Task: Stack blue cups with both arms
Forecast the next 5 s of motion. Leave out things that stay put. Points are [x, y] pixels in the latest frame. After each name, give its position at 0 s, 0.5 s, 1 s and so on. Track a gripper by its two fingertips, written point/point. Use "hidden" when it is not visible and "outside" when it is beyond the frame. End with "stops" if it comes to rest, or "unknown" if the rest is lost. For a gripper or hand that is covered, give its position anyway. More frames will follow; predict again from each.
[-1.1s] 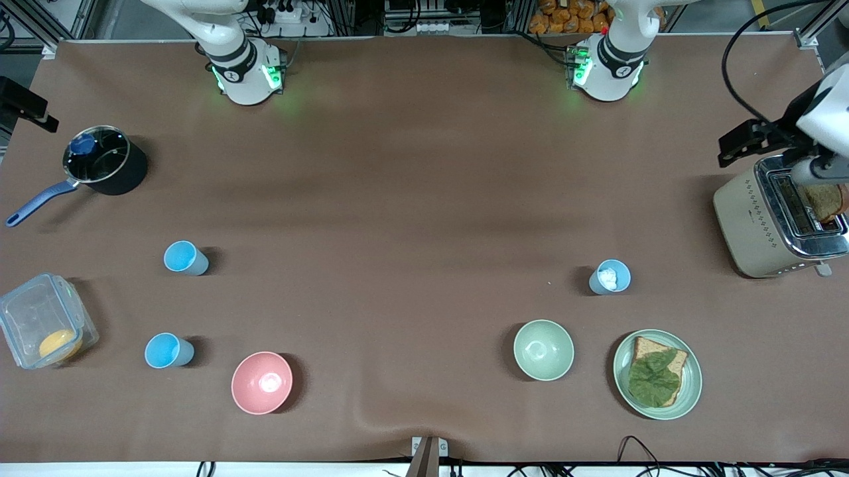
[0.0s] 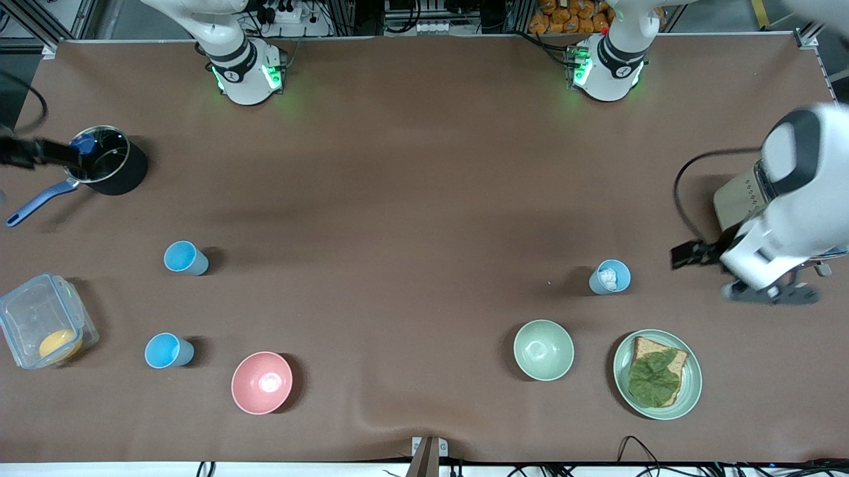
blue cup with white contents: [610, 277] [610, 277] [610, 277] [593, 273] [542, 263] [474, 240] [423, 222] [414, 221] stops
empty blue cup: [186, 258] [186, 258] [186, 258] [186, 259] [185, 260] [181, 262] [184, 256] [215, 237] [285, 211] [354, 201] [385, 204]
robot's left gripper: [675, 265]/[721, 268] [637, 283]/[676, 286] [618, 283]/[654, 286] [611, 284]/[627, 286] [594, 282]/[595, 282] [480, 238]/[481, 238] [430, 223]/[432, 223] [417, 227]/[433, 224] [465, 247]/[504, 235] [605, 265]/[652, 259] [650, 234]/[703, 230]
robot's right gripper: [36, 164]/[87, 165] [93, 245]/[136, 245] [123, 273]/[159, 269] [144, 265]/[177, 260] [158, 263]/[176, 260] [162, 266]/[163, 265] [166, 260]/[167, 260] [196, 240]/[197, 240] [264, 207]/[266, 208] [350, 194]/[352, 195] [379, 194]/[380, 195]

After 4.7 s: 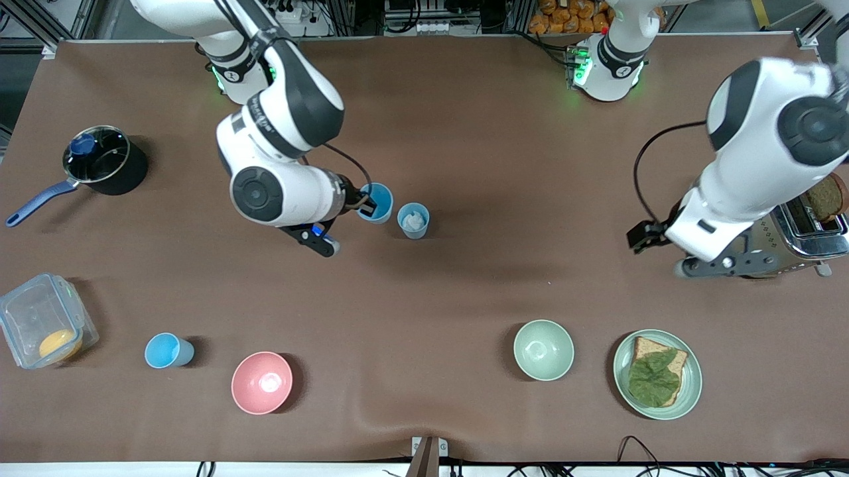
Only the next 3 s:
empty blue cup: [375, 203] [392, 204] [406, 207] [411, 210] stops
robot's left gripper: [637, 250]/[686, 245] [654, 231]/[708, 227] [705, 216]/[759, 215] [720, 205]/[774, 203] [715, 201]/[769, 199] stops
robot's right gripper: [363, 195]/[365, 195] [384, 196]/[385, 196] [395, 198]/[396, 199] [401, 201]/[403, 202] [402, 204]/[403, 205] [393, 198]/[407, 211] [300, 203]/[334, 222]

